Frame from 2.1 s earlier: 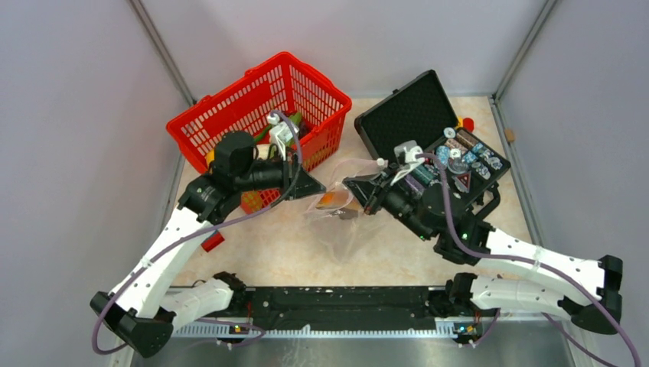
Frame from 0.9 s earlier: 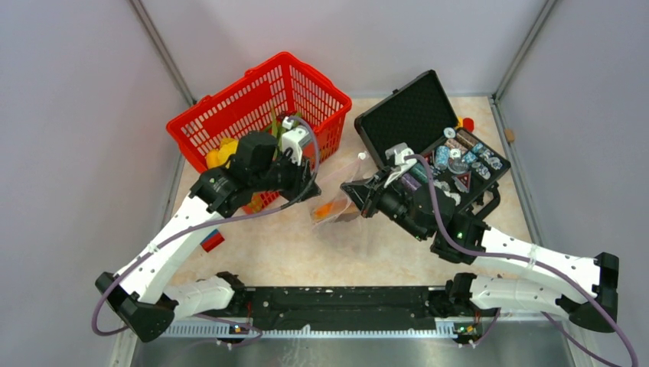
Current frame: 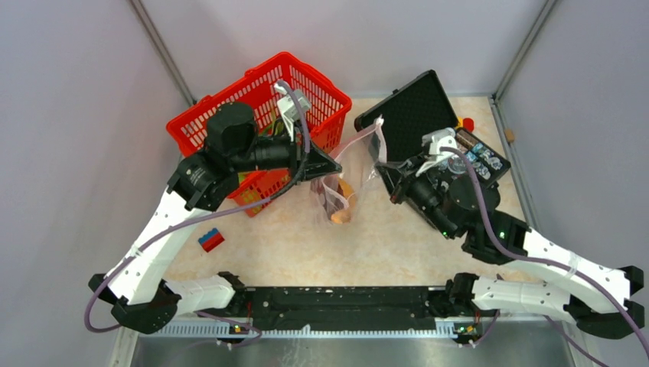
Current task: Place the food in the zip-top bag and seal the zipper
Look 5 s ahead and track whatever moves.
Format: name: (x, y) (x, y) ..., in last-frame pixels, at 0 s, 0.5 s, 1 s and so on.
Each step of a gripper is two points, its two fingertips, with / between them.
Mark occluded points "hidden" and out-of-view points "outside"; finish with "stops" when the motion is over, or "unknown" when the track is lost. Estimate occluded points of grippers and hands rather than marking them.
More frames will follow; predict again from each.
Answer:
clear zip-top bag: (346, 177) (377, 175) (360, 230) (350, 188) (350, 201) stops
orange and brown toy meat slice: (340, 200) (387, 203) (366, 244) (351, 194) (357, 225) (352, 226) (356, 229) (346, 221) (349, 223) (358, 232) (354, 229)
robot's left gripper: (342, 166)/(342, 166) (346, 171)/(346, 171) (331, 205)/(331, 205) (326, 192)/(326, 192) (330, 197)/(330, 197) (320, 189)/(321, 189) (306, 180)/(325, 189) (325, 184)/(331, 188) (340, 180)/(340, 180) (324, 191)/(331, 193) (287, 163)/(316, 173)
robot's right gripper: (377, 164)/(377, 164) (386, 168)/(386, 168) (337, 199)/(337, 199) (371, 172)/(371, 172) (342, 186)/(342, 186) (349, 182)/(349, 182) (342, 188)/(342, 188) (339, 186)/(339, 186) (384, 184)/(384, 184) (352, 191)/(352, 191) (346, 185)/(346, 185)

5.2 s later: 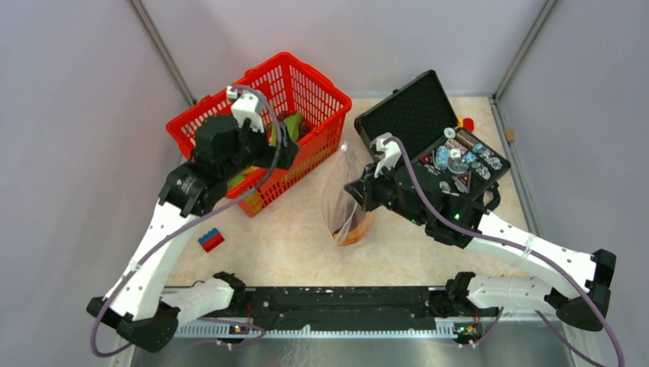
clear zip-top bag: (347, 200) (346, 202) (347, 202) (348, 202) (348, 201) (348, 201) (348, 199) (348, 199) (345, 199) (337, 196) (328, 186)
orange and brown toy meat slice: (353, 227) (352, 229) (352, 229) (353, 229) (352, 229) (352, 228) (349, 224) (349, 223) (347, 224) (344, 220) (337, 213)
yellow and white toy cabbage: (246, 156) (246, 156) (245, 158) (244, 159) (244, 161) (243, 162) (246, 162) (238, 149) (239, 134) (243, 128) (262, 139)
long green toy vegetable: (274, 137) (274, 137) (274, 137) (274, 137) (274, 137) (275, 138) (289, 140) (287, 144) (281, 145) stops
robot's left gripper: (267, 140)/(298, 146) (245, 135)/(271, 123) (242, 147)/(257, 123) (243, 155)/(252, 129) (245, 162)/(250, 138) (245, 174)/(249, 152) (243, 159)/(243, 158) (228, 144)/(228, 142) (220, 127)/(221, 125) (232, 125)/(233, 124) (253, 135)/(254, 134)
robot's right gripper: (346, 185)/(346, 185) (344, 187)/(344, 187) (345, 188)/(345, 188) (345, 188)/(345, 188) (345, 187)/(345, 187) (344, 187)/(344, 187) (347, 185)/(347, 185) (346, 185)/(346, 185) (344, 185)/(344, 185) (333, 183)/(333, 183) (317, 168)/(317, 168)

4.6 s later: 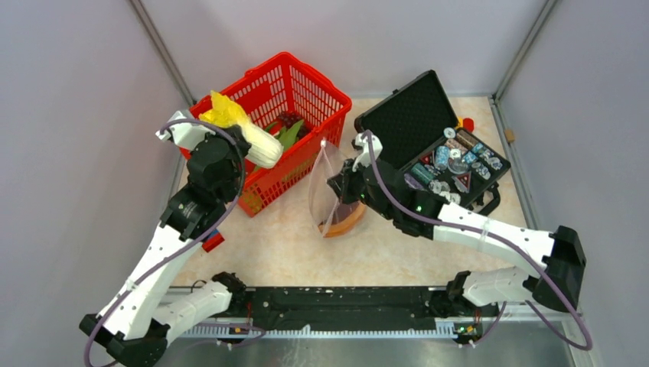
clear zip-top bag: (335, 194) (327, 184) (328, 182) (327, 181) (326, 180) (328, 183) (332, 187) (336, 191) (349, 193) (366, 195) (365, 194)
orange and brown toy meat slice: (343, 218) (336, 212) (335, 209) (331, 208) (328, 207) (332, 207) (339, 208) (345, 209) (359, 212) (376, 215) (375, 216)
yellow and white toy cabbage: (243, 131) (268, 141) (281, 144) (280, 144) (280, 144) (290, 153) (303, 166) (317, 178) (330, 182) (346, 185) (342, 183)
robot's left gripper: (234, 127)/(235, 126) (259, 138)/(261, 137) (272, 141)/(274, 140) (275, 143)/(277, 142) (274, 144)/(276, 143) (286, 144)/(288, 143) (292, 147)/(312, 140) (268, 139)/(305, 139) (285, 158)/(316, 170) (312, 176)/(335, 191) (337, 188)/(344, 195)
robot's right gripper: (329, 179)/(329, 179) (317, 166)/(317, 166) (317, 162)/(317, 162) (317, 161)/(317, 161) (319, 161)/(319, 161) (322, 159)/(322, 159) (322, 157)/(322, 157) (327, 163)/(327, 163) (329, 166)/(329, 166) (356, 170)/(356, 170) (348, 184)/(348, 184)

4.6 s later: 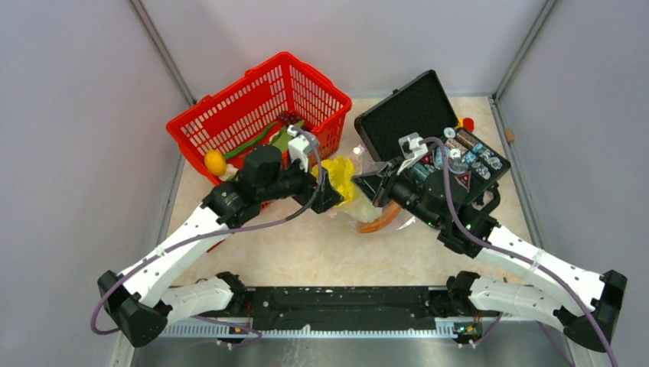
clear zip-top bag: (369, 197) (364, 194) (358, 190) (350, 188) (352, 189) (340, 187) (347, 190) (345, 189) (339, 182) (338, 176) (367, 188)
orange and brown toy meat slice: (380, 217) (374, 215) (367, 213) (356, 214) (357, 215) (342, 214) (356, 216) (349, 216) (328, 210) (323, 205) (368, 220)
yellow and white toy cabbage: (349, 189) (339, 181) (329, 173) (334, 174) (342, 178) (336, 179) (341, 184) (340, 184) (339, 175) (340, 174) (375, 190)
robot's left gripper: (322, 183)/(343, 197) (340, 193)/(341, 194) (324, 175)/(324, 175) (334, 181)/(334, 181) (323, 174)/(348, 192) (290, 165)/(317, 177) (311, 178)/(324, 183) (315, 178)/(315, 178) (322, 145)/(322, 145) (329, 146)/(329, 146) (335, 156)/(335, 156)
robot's right gripper: (353, 176)/(353, 176) (348, 185)/(348, 185) (350, 182)/(350, 182) (342, 166)/(342, 166) (343, 160)/(343, 160) (351, 161)/(351, 161) (349, 165)/(349, 165) (350, 166)/(350, 166) (365, 166)/(365, 166) (350, 170)/(350, 170) (376, 163)/(376, 163)

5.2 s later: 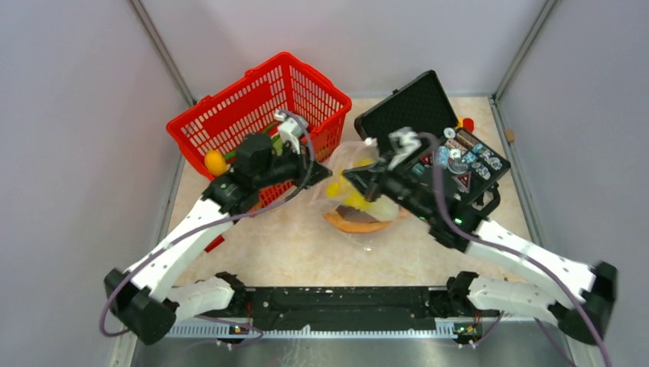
clear zip-top bag: (360, 193) (349, 189) (339, 186) (343, 196) (346, 204) (349, 208) (353, 207) (356, 207) stops
orange and brown toy meat slice: (361, 219) (351, 217) (341, 216) (350, 226) (350, 237) (352, 241) (356, 240) (358, 239) stops
yellow and white toy cabbage: (361, 191) (351, 188) (341, 186) (344, 197) (343, 206) (345, 209) (350, 208) (353, 208) stops
robot's left gripper: (332, 171)/(332, 171) (304, 154)/(304, 154) (308, 165)/(308, 165) (295, 160)/(319, 172) (262, 129)/(295, 135) (244, 130)/(272, 129) (268, 141)/(288, 143) (271, 159)/(288, 159) (270, 163)/(288, 165) (255, 155)/(279, 153) (257, 144)/(279, 142)
robot's right gripper: (343, 171)/(343, 171) (353, 164)/(353, 164) (357, 174)/(357, 174) (339, 190)/(339, 190) (352, 188)/(352, 188) (358, 185)/(358, 185) (366, 183)/(366, 183) (368, 184)/(368, 184) (366, 185)/(366, 185) (371, 185)/(371, 185) (375, 186)/(375, 186)

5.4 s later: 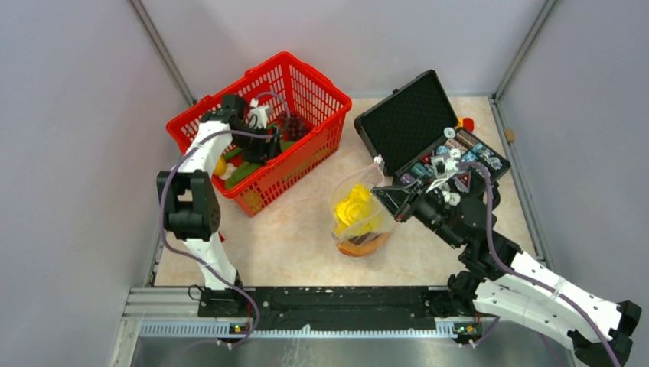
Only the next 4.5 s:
orange and brown toy meat slice: (363, 242) (364, 242) (365, 242) (365, 242) (365, 241) (368, 240) (374, 238) (373, 237) (373, 232) (374, 228)
yellow and white toy cabbage: (358, 211) (358, 211) (358, 211) (358, 211) (358, 211) (360, 211) (365, 213) (365, 210) (368, 206) (371, 202)
long green toy vegetable: (266, 153) (263, 154) (262, 154) (262, 154) (262, 154) (263, 145) (269, 129) (289, 126) (307, 146) (324, 165)
robot's left gripper: (266, 163)/(284, 163) (273, 171)/(290, 170) (284, 175)/(289, 174) (280, 174)/(291, 174) (283, 177)/(288, 177) (273, 159)/(279, 160) (246, 151)/(255, 153) (263, 153)/(272, 157) (265, 167)/(273, 172) (278, 177)/(285, 184)
robot's right gripper: (374, 187)/(374, 187) (373, 187)/(373, 187) (372, 187)/(372, 187) (371, 187)/(371, 187) (371, 187)/(371, 187) (371, 186)/(371, 186) (361, 188)/(361, 188) (356, 183)/(356, 183) (357, 177)/(357, 177) (367, 170)/(367, 170)

